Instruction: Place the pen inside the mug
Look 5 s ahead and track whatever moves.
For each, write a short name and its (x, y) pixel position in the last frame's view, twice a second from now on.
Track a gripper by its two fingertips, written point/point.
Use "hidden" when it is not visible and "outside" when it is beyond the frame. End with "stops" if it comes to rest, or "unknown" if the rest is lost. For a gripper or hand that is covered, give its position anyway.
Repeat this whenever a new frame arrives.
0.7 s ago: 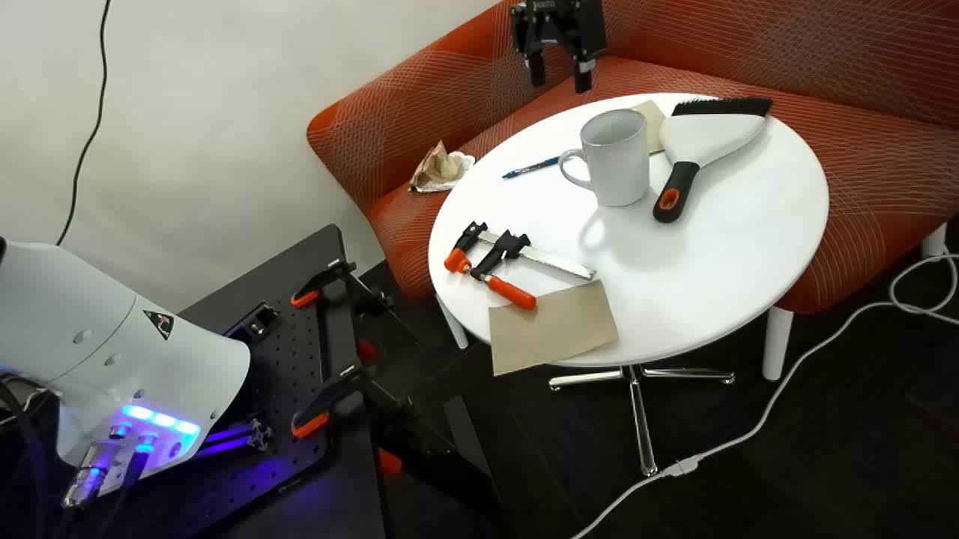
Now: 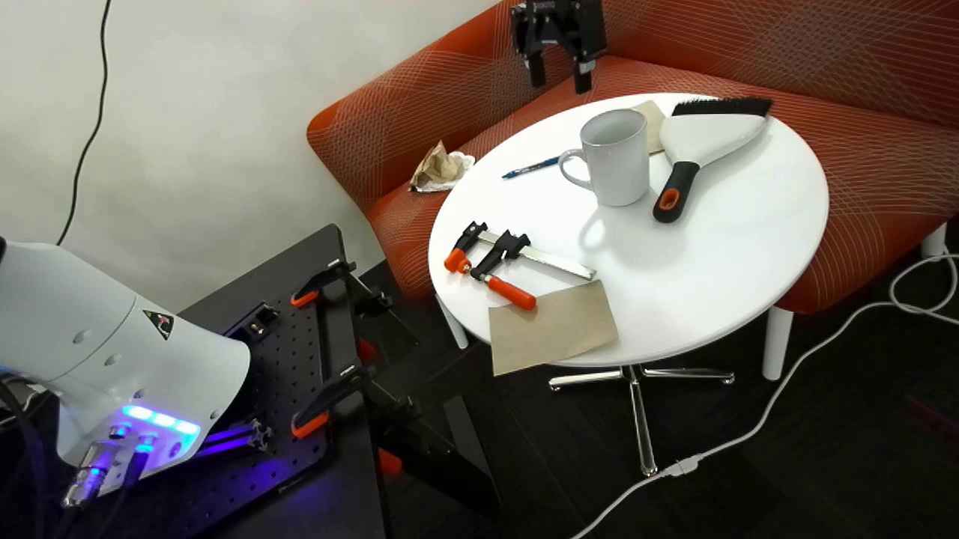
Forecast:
blue pen: (536, 166) (536, 166) (536, 166) (536, 166) (536, 166) (536, 166) (536, 166) (536, 166) (536, 164) (537, 150) (546, 98)
gripper: (584, 91)/(541, 86) (584, 91)/(541, 86) (580, 90)/(539, 85) (549, 88)/(521, 80) (532, 122)/(517, 103) (547, 159)/(535, 134) (555, 166)/(544, 142) (561, 169)/(551, 149) (562, 162)/(559, 156) (561, 144)/(560, 141) (570, 85)/(569, 82)

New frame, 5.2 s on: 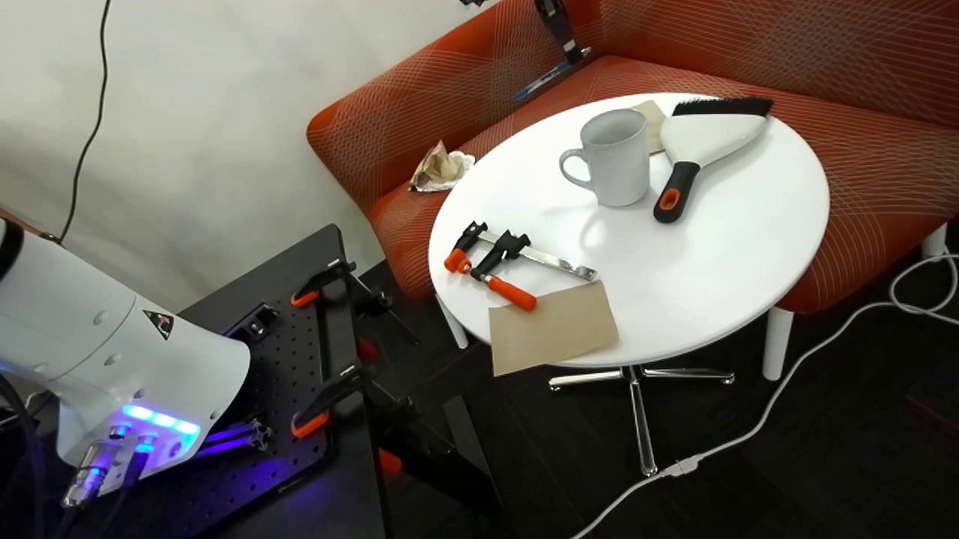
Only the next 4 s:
blue pen: (551, 73) (582, 42) (606, 28) (627, 27) (641, 49) (642, 88) (628, 121) (621, 138) (617, 147)
gripper: (578, 58)/(577, 56) (612, 12)/(611, 11) outside outside (662, 9)/(665, 6) (658, 61)/(661, 58) (645, 95)/(647, 92) (631, 100)/(642, 85) (616, 52)/(635, 27)

